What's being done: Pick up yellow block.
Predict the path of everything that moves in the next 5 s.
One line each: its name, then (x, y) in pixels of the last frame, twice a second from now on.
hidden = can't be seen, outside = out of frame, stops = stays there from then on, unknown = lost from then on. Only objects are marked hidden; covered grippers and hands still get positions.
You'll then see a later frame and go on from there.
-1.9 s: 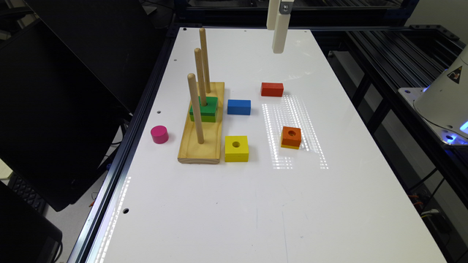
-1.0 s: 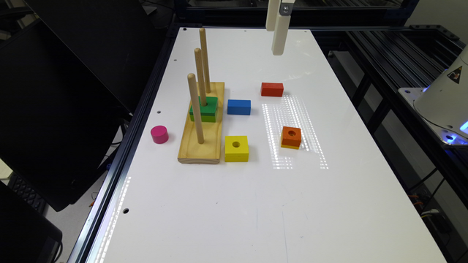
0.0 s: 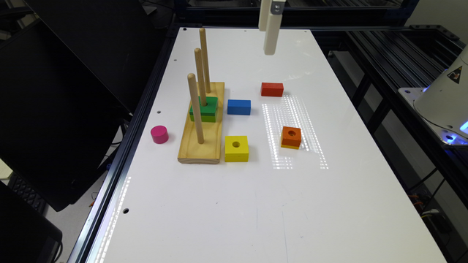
gripper: (267, 37) (258, 39) (253, 49) (248, 53) (250, 57) (252, 61) (246, 80) (244, 95) (245, 98) (243, 107) (242, 118)

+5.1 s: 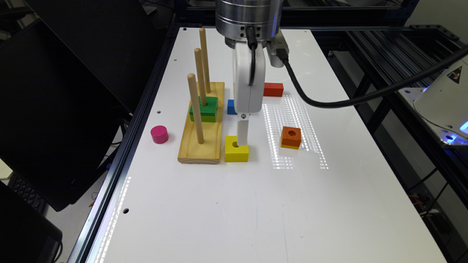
gripper: (242, 118) (242, 120) (241, 127) (241, 127) (242, 132) (241, 132) (240, 132) (238, 143) stops

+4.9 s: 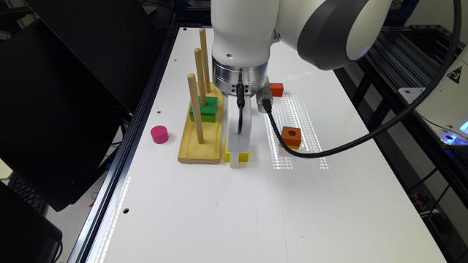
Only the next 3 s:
yellow block: (236, 148) (236, 148) (236, 148) (236, 148) (237, 142) (241, 128) (244, 114)
gripper: (235, 143) (235, 144) (235, 144) (235, 144) (233, 140) (237, 127) (244, 113)

